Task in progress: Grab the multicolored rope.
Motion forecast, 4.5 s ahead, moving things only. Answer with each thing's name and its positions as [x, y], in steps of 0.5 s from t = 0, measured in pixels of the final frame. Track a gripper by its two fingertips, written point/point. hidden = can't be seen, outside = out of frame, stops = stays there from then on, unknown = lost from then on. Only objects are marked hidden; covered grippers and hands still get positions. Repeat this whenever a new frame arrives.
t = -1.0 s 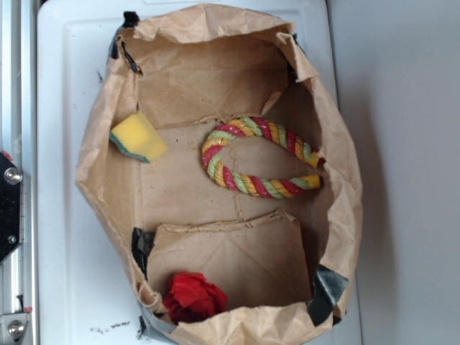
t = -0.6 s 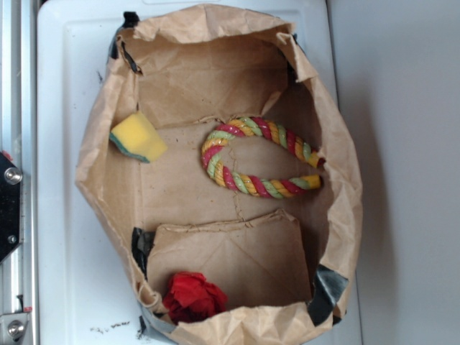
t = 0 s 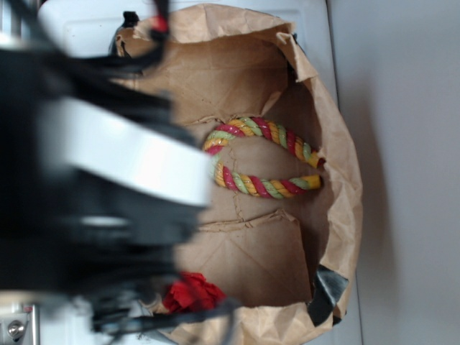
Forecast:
multicolored twisted rope: [257, 156] hidden [257, 156] [257, 156] hidden hidden [257, 155] [257, 151] [244, 148] [205, 143]
robot's right gripper: [140, 120]/[153, 224] [246, 113]/[249, 200] [277, 120]/[277, 193] [272, 150]/[270, 216] [281, 163]/[273, 227] [299, 132]/[293, 192] [313, 115]/[307, 168] [315, 117]/[311, 146] [299, 116]/[298, 144] [245, 118]/[246, 148]

